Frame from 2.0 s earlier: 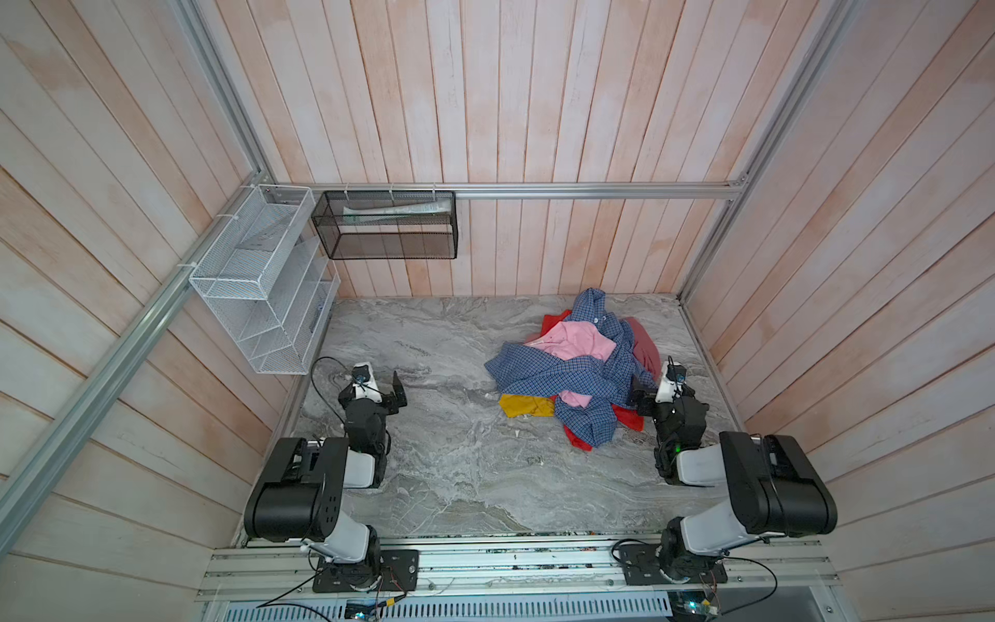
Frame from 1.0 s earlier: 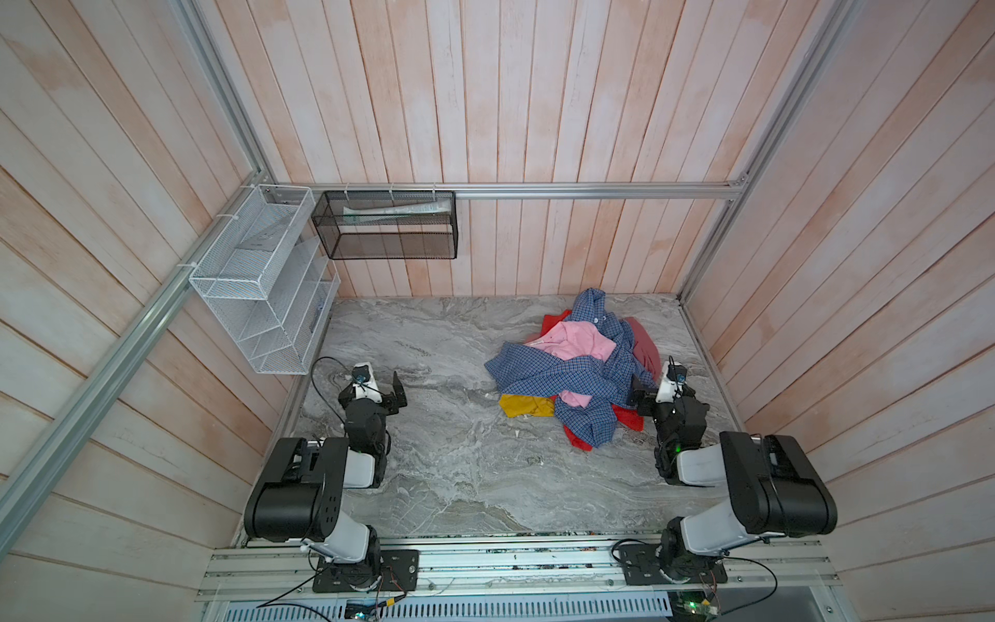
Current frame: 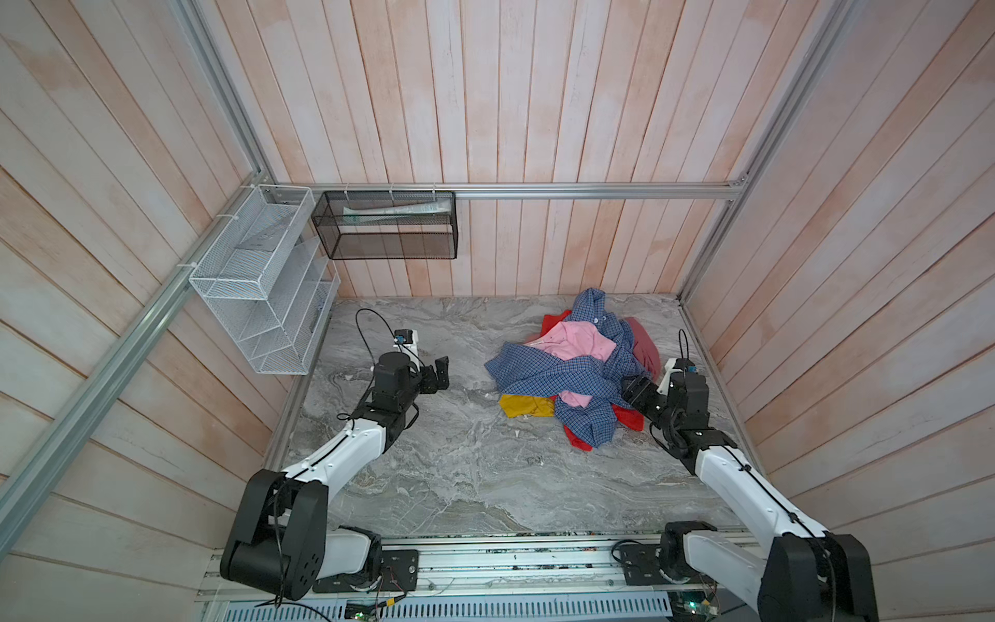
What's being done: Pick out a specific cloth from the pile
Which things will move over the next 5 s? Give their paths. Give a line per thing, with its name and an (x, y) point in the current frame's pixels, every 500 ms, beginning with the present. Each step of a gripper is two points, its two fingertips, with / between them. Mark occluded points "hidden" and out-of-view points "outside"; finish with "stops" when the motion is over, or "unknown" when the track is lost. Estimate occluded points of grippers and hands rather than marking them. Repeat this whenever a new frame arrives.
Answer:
left gripper: (414, 351)/(446, 356) (423, 356)/(456, 362) (425, 357)/(457, 364) (458, 370)/(484, 385) (513, 396)/(529, 416) (530, 392)/(540, 410) (538, 390)/(545, 408) (539, 390)/(542, 396) (537, 382)/(540, 387) stops
right gripper: (623, 381)/(647, 378) (602, 401)/(617, 392) (595, 417)/(611, 404) (596, 418)/(609, 406) (597, 413)/(609, 401) (595, 404)/(607, 392) (592, 403)/(605, 390) (589, 399)/(601, 387) (559, 385)/(574, 379) (552, 396)/(562, 387) (561, 394)/(568, 388)

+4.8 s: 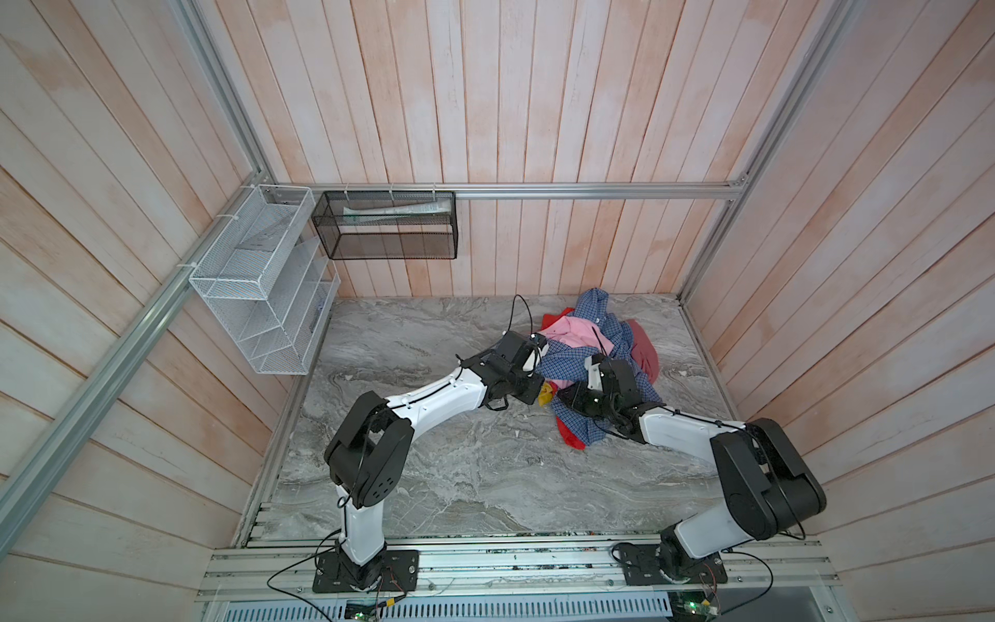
yellow printed T-shirt: (543, 392) (544, 398) (520, 383) (490, 364) (465, 336) (449, 323) (427, 312) (373, 302) (375, 303) (387, 328) (383, 332)
blue checked shirt: (585, 365) (593, 358) (590, 357) (580, 355) (571, 362) (567, 367) stops
light pink cloth: (574, 341) (577, 338) (577, 339) (577, 341) (562, 343) (557, 347) stops
dusty rose cloth: (637, 350) (636, 337) (635, 335) (631, 331) (615, 324) (595, 327) stops
left gripper: (539, 376)/(543, 381) (532, 375)/(535, 380) (501, 358)/(505, 363) (468, 337)/(473, 342) (433, 305)/(438, 309) (404, 266)/(410, 269) (378, 221)/(386, 224) (342, 196)/(350, 199) (342, 199)/(350, 202) (359, 227)/(367, 230) (350, 231)/(358, 235)
right gripper: (557, 395)/(564, 387) (570, 394)/(575, 389) (572, 395)/(576, 390) (574, 395)/(578, 390) (578, 398)/(583, 393) (578, 400)/(583, 395) (580, 401)/(584, 396) (580, 400)/(585, 395) (578, 390)/(591, 383) (589, 386)/(608, 381) (513, 384)/(531, 377)

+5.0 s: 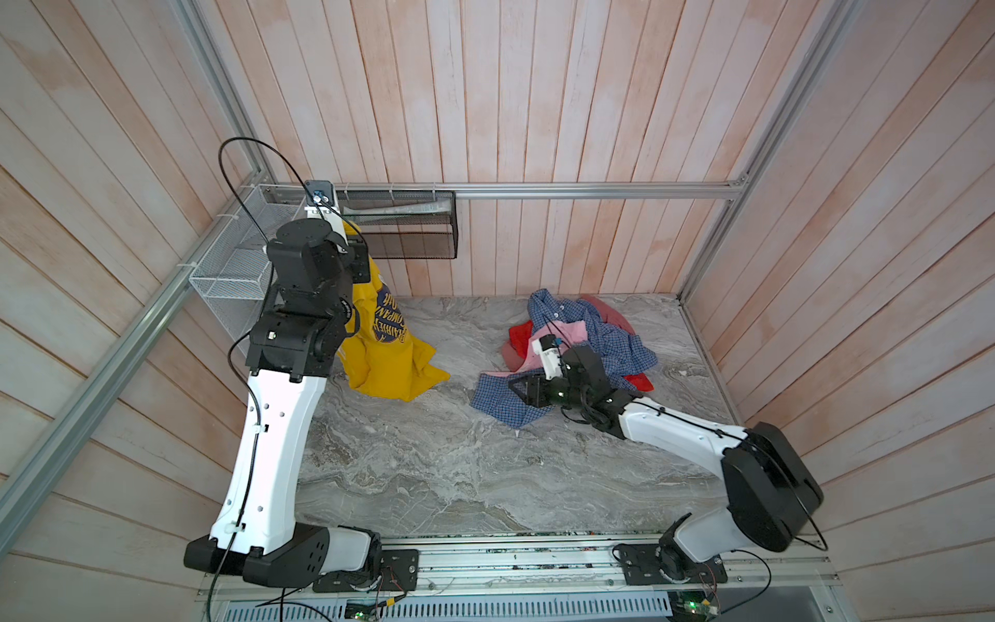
yellow printed T-shirt: (382, 333) (382, 330) (404, 374) (408, 380) (409, 381) (408, 383) (407, 386) (410, 388) (410, 389) (404, 388) (393, 341)
left gripper: (350, 232)/(358, 235) (347, 232)/(354, 235) (400, 313)/(407, 314) (416, 359)/(427, 362) (404, 397)/(423, 398) (398, 370)/(421, 371) (403, 344)/(425, 347) (427, 380)/(443, 384) (433, 387)/(441, 391) (423, 382)/(429, 384) (410, 328)/(416, 330)
right gripper: (508, 384)/(525, 376) (486, 388)/(500, 377) (486, 382)/(500, 371) (488, 379)/(502, 368) (490, 378)/(504, 367) (493, 379)/(507, 368) (496, 378)/(510, 367) (497, 378)/(511, 367) (499, 378)/(513, 367) (503, 374)/(518, 363) (517, 367)/(536, 358)

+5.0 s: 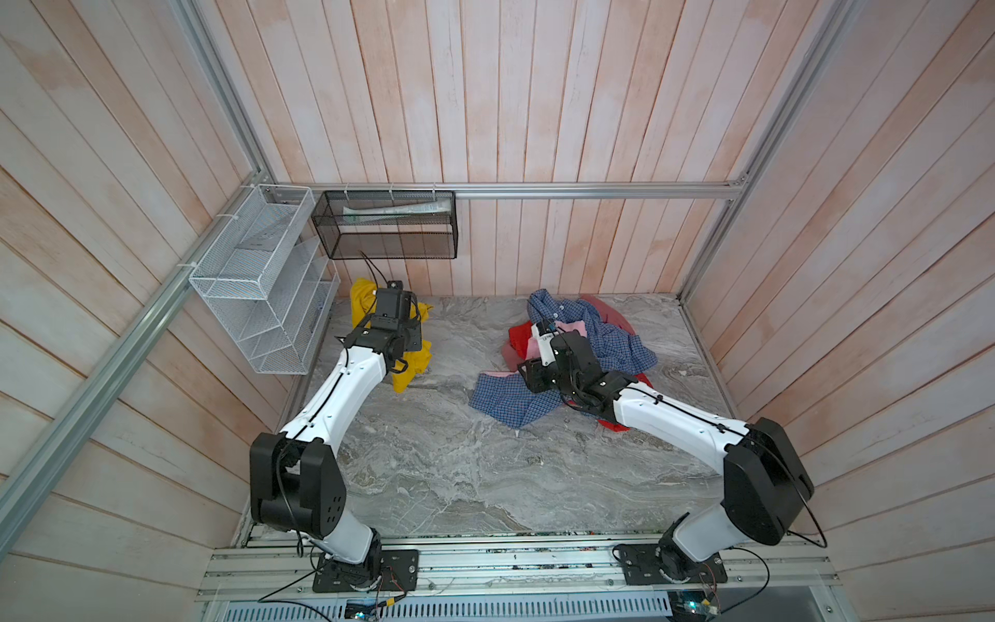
left gripper: (409, 323)/(415, 325) (415, 334)/(423, 337) (411, 336)/(426, 340) (409, 335)/(427, 340) (406, 329)/(428, 334) (387, 334)/(417, 336) (369, 349)/(404, 347) (350, 369)/(389, 363) (337, 385)/(379, 375) (328, 398)/(370, 380) (345, 390)/(386, 386)
right gripper: (518, 367)/(538, 358) (522, 364)/(544, 356) (528, 364)/(551, 356) (529, 363)/(553, 355) (532, 362)/(556, 355) (577, 365)/(606, 361) (623, 375)/(656, 372) (638, 387)/(674, 384) (645, 392)/(682, 391) (637, 379)/(676, 378) (634, 375)/(673, 373)

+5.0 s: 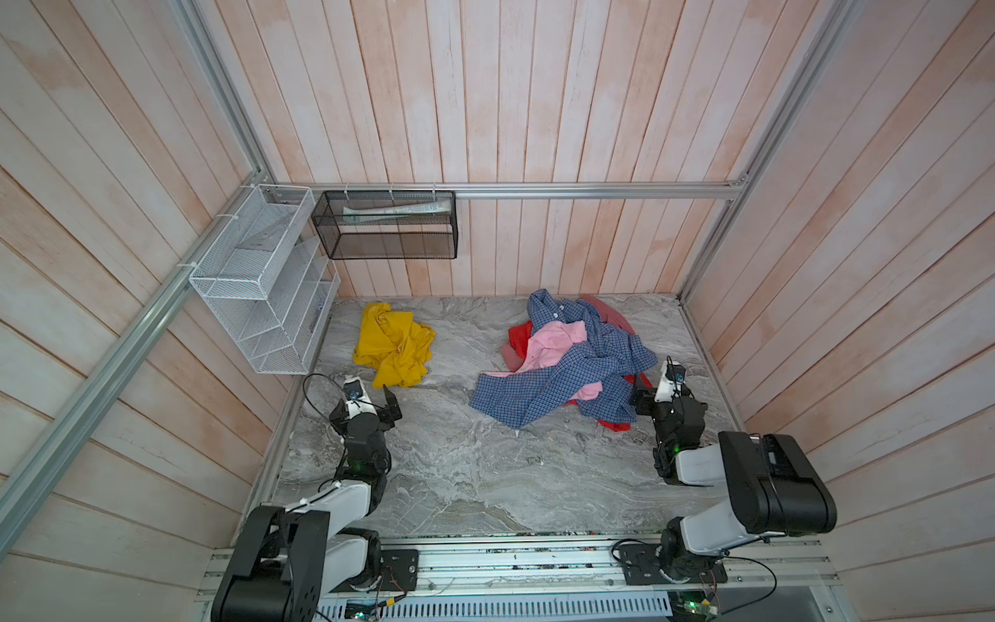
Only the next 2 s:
left gripper: (345, 390)/(386, 386) (352, 378)/(393, 374) stops

